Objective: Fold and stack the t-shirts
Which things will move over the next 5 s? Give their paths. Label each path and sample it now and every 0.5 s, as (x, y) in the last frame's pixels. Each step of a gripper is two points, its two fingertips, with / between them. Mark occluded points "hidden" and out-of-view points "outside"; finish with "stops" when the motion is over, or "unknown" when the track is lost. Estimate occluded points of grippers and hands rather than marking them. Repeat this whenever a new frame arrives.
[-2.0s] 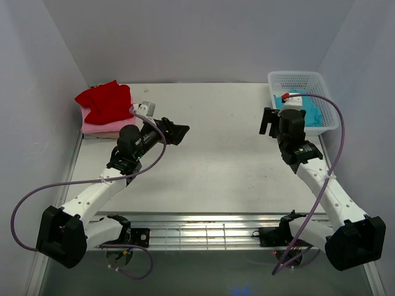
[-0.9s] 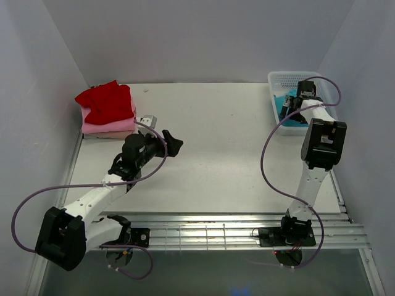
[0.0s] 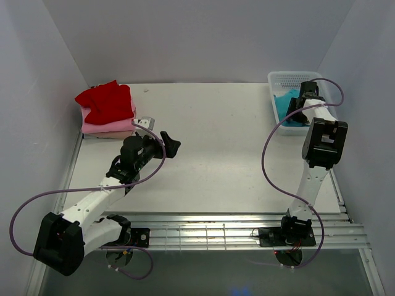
teal t-shirt: (299, 109) (299, 109) (296, 109) (237, 101) (223, 134) (222, 154) (223, 154) (223, 154) (225, 154) (226, 154) (218, 152)
robot's left gripper: (163, 141)/(180, 142) (161, 140)/(178, 142) (161, 142)/(178, 143) (160, 146)/(177, 145) (155, 146)/(172, 144) (153, 152)/(170, 149) (142, 153)/(159, 147) (142, 159)/(159, 153) (141, 159)/(159, 153) (140, 159)/(158, 153) (132, 160)/(150, 152)
robot's right gripper: (290, 122)/(302, 125) (293, 123)/(294, 123) (294, 97)/(294, 97) (243, 70)/(243, 70) (245, 124)/(247, 124) (228, 152)/(240, 149) (188, 152)/(193, 149) (179, 149)/(187, 145) (176, 154)/(184, 150) (182, 154)/(182, 154) (163, 122)/(163, 122)

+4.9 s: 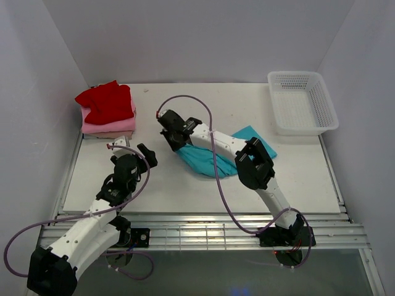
teal t-shirt: (225, 155) (200, 142) (219, 157) (219, 158) (219, 158) (221, 155) (235, 139) (250, 133) (256, 172) (214, 160) (215, 163)
robot's left gripper: (135, 159)/(153, 152) (127, 160)/(143, 150) (126, 161)/(142, 151) (131, 163)/(147, 153) (134, 162)/(150, 154) (135, 163)/(151, 154) (138, 163)/(153, 154) (140, 162)/(156, 153) (141, 162)/(156, 154) (142, 163)/(157, 155) (162, 161)/(177, 158)
robot's right gripper: (174, 147)/(175, 146) (209, 103)/(209, 103) (260, 157)/(271, 155) (217, 129)/(227, 126) (205, 133)/(213, 129) (210, 135)/(210, 135) (220, 101)/(220, 101) (264, 117)/(265, 117) (243, 140)/(243, 140) (239, 159)/(248, 156) (230, 169)/(239, 166)

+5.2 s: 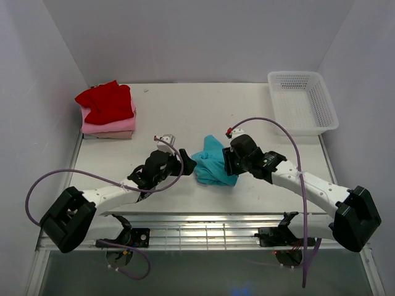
teal t-shirt: (215, 164) (215, 164) (215, 164) (216, 160) (218, 143) (217, 142) (218, 146) (218, 146) (218, 146) (218, 146) (221, 137)
robot's left gripper: (180, 161)/(195, 162) (178, 155)/(194, 157) (177, 156)/(193, 157) (175, 155)/(191, 156) (169, 156)/(185, 156) (163, 157)/(179, 156) (169, 164)/(185, 162) (170, 160)/(186, 161) (172, 158)/(189, 160) (171, 157)/(188, 159) (167, 155)/(184, 156)
robot's right gripper: (225, 168)/(233, 166) (227, 166)/(235, 163) (229, 167)/(237, 165) (233, 167)/(233, 167) (217, 85)/(217, 85) (244, 141)/(245, 141) (244, 161)/(253, 158) (228, 147)/(236, 145) (230, 147)/(233, 147) (228, 150)/(231, 149) (234, 119)/(235, 119)

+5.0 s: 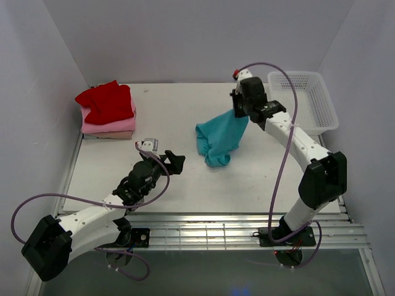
teal t-shirt: (221, 136) (242, 106) (237, 122) (239, 132) (243, 137) stops
robot's left gripper: (167, 155)/(184, 156) (162, 155)/(180, 156) (164, 159)/(181, 158) (189, 138)/(207, 139) (200, 137)/(216, 141) (209, 129)/(224, 136) (209, 125)/(222, 131) (213, 124)/(221, 128) (218, 126)/(218, 126) (215, 127)/(221, 130) (217, 126)/(222, 129)
robot's right gripper: (235, 109)/(236, 109) (245, 57)/(246, 57) (253, 82)/(253, 82) (276, 152)/(276, 152) (274, 157)/(274, 157) (270, 159)/(270, 159) (269, 160)/(269, 160) (269, 162)/(269, 162) stops

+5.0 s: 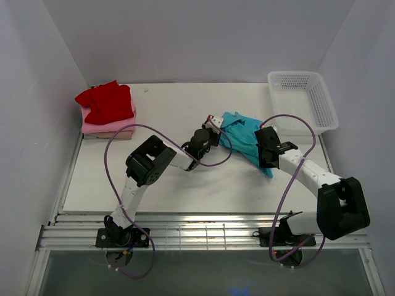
teal t-shirt: (245, 139) (246, 139) (236, 143) (220, 149) (220, 151) (230, 150) (240, 150) stops
robot's left gripper: (216, 127)/(222, 130) (220, 125)/(224, 127) (221, 127)/(221, 127) (198, 103)/(198, 103) (168, 85)/(168, 85) (210, 141)/(211, 142) (219, 145)/(225, 149) (213, 143)/(220, 147) (186, 145)/(195, 147) (177, 151)/(186, 153) (173, 154)/(183, 155)
robot's right gripper: (268, 164)/(268, 164) (267, 165)/(267, 165) (267, 165)/(267, 165) (267, 162)/(267, 162) (277, 114)/(277, 114) (278, 146)/(278, 146) (272, 153)/(273, 153) (254, 150)/(263, 149) (227, 151)/(234, 148) (216, 146)/(223, 143) (211, 146)/(218, 143)

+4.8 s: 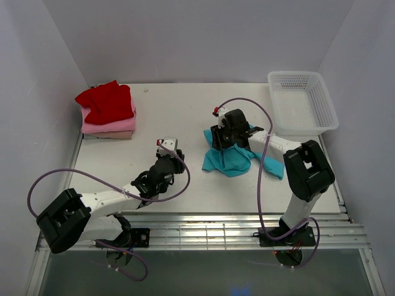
teal t-shirt: (239, 152) (239, 152) (237, 152) (236, 151) (236, 150) (237, 141) (241, 132) (244, 132) (248, 133) (254, 136) (259, 140)
robot's left gripper: (175, 153)/(184, 155) (171, 153)/(180, 153) (167, 152)/(177, 153) (165, 153)/(174, 154) (163, 152)/(172, 152) (169, 155)/(178, 156) (189, 155)/(198, 158) (211, 165)/(214, 166) (231, 179)/(234, 181) (230, 160)/(234, 161) (216, 145)/(219, 146)
robot's right gripper: (212, 146)/(219, 143) (211, 150)/(218, 147) (206, 137)/(213, 134) (203, 134)/(210, 131) (206, 131)/(206, 131) (218, 91)/(218, 91) (287, 79)/(288, 79) (288, 97)/(288, 97) (299, 54)/(300, 54) (292, 64)/(293, 64) (287, 82)/(288, 82)

